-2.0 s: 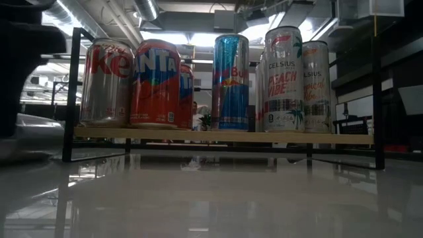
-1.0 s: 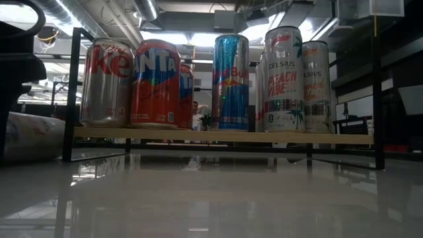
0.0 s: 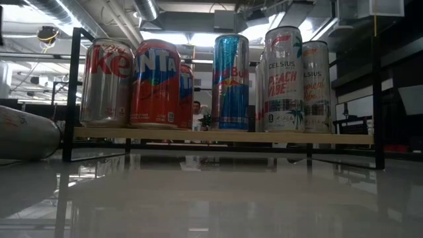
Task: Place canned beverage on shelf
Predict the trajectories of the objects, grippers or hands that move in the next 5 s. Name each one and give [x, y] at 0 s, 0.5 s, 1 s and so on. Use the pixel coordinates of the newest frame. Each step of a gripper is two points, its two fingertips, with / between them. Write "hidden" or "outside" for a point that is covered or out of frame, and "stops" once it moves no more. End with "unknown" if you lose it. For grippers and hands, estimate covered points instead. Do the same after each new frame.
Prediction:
white Celsius Tropical Vibe can: [15, 132] [9, 136] [17, 136] [28, 136] [26, 136] [24, 136] [24, 136] [24, 136] [26, 137] [29, 138] [33, 137]

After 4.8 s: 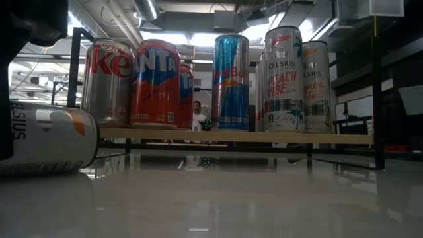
white Celsius Tropical Vibe can: [30, 138] [37, 135] [68, 96] [141, 30] [181, 9] [191, 3] [194, 1] [202, 0] [209, 1] [217, 1] [223, 1]
robot's left gripper: outside outside/[4, 164] [77, 129]/[101, 113] [184, 27]/outside outside outside outside outside outside outside outside

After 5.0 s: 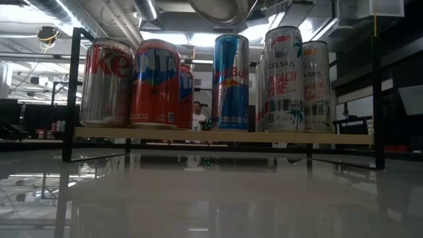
white Celsius Tropical Vibe can: [223, 1] [254, 5] [282, 12] [307, 26] [327, 34] [331, 23] [344, 34] [346, 48] [337, 61] [332, 70] [331, 75]
robot's right gripper: outside outside outside outside/[333, 2] outside/[323, 13] outside outside/[353, 23] [356, 10]/[338, 30] [341, 21]/[328, 39] [339, 38]/[326, 53] [336, 40]/[322, 55]

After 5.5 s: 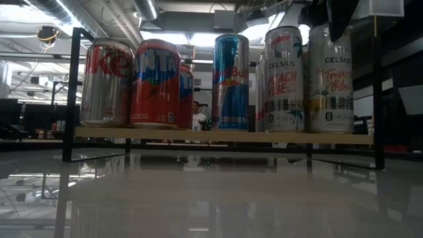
robot's left gripper: outside outside outside outside outside outside outside [116, 10]/[116, 10] [114, 26]/[114, 26] [121, 51]/[121, 51] [122, 65]/[122, 65]
robot's right gripper: [336, 40]/[321, 55] [340, 30]/[323, 48] outside/[316, 13] outside outside outside [346, 8]/[346, 9] [344, 3]/[344, 3] [348, 16]/[348, 16] [347, 26]/[347, 27] [358, 40]/[357, 41]

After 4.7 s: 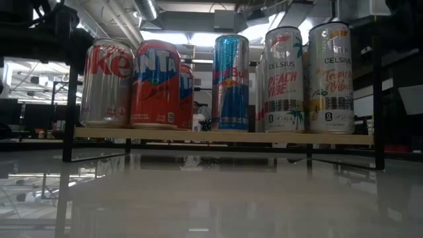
robot's left gripper: [122, 55]/[122, 55] [121, 74]/[121, 74] [122, 74]/[122, 74] [122, 74]/[122, 74] [121, 78]/[121, 78] [121, 78]/[121, 78] [115, 56]/[115, 56] [114, 53]/[114, 53] [114, 53]/[114, 53] [114, 61]/[114, 61] [114, 61]/[114, 61]
robot's right gripper: [351, 32]/[350, 32] [358, 46]/[358, 46] [353, 59]/[353, 59] [350, 53]/[349, 53] stops

